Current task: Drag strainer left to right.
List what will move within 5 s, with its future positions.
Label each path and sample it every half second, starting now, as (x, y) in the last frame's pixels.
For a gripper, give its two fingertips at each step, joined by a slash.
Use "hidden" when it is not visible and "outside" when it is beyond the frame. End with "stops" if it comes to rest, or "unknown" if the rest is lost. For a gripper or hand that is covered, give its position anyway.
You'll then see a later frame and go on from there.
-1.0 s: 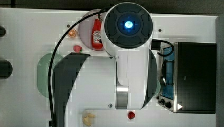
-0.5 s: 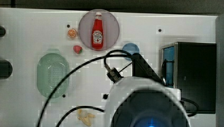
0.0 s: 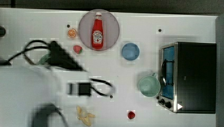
green oval strainer: (53, 75) (53, 75) (53, 75) (53, 75) (54, 75) (59, 74) (67, 75) (78, 75) (92, 75) (106, 74) (117, 75)
gripper: (84, 87)/(65, 67) (50, 93)/(40, 78) (45, 86)/(41, 70) (49, 80)/(48, 64) (63, 87)/(63, 73) (69, 80)/(69, 66) (77, 82)/(78, 68) (90, 83)/(91, 69) (104, 82)/(106, 69) (117, 81)/(120, 68) (125, 81)/(126, 68)

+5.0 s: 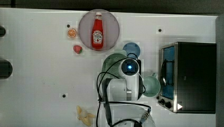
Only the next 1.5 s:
gripper: (126, 82)/(126, 68) (130, 79)/(129, 65) (135, 74)/(129, 57) (132, 74)/(121, 53)

